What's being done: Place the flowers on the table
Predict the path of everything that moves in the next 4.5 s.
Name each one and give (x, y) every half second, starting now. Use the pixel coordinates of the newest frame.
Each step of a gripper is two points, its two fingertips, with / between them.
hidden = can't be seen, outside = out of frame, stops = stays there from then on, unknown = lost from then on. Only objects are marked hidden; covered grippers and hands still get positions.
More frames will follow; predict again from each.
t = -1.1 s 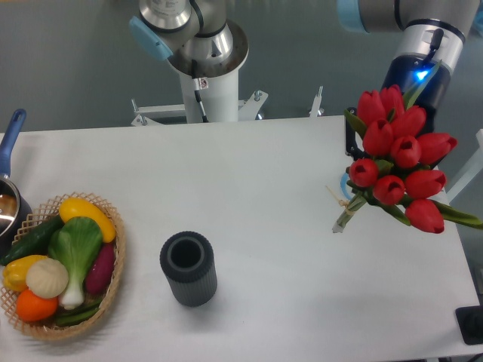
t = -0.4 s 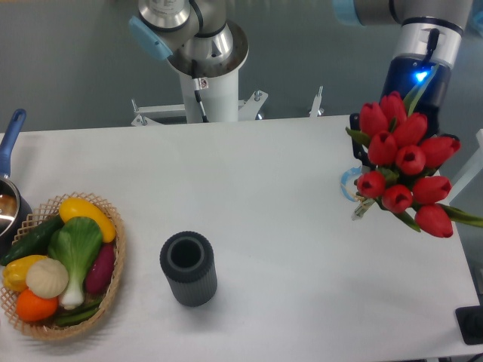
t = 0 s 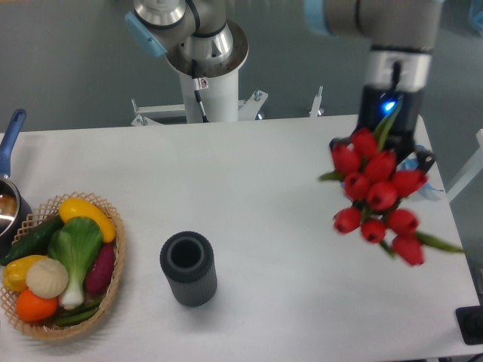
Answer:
red tulip bouquet: (382, 193) (340, 226) (328, 248) (324, 264) (321, 270) stops
black two-finger gripper: (373, 185)/(392, 193) (338, 213)/(355, 221) (329, 238)/(343, 247) (325, 256)/(339, 265) (316, 262)/(338, 276) (310, 256)/(345, 278) (317, 233)/(360, 259) (340, 197)/(384, 223) (363, 151)/(404, 178) (384, 109)/(423, 138)

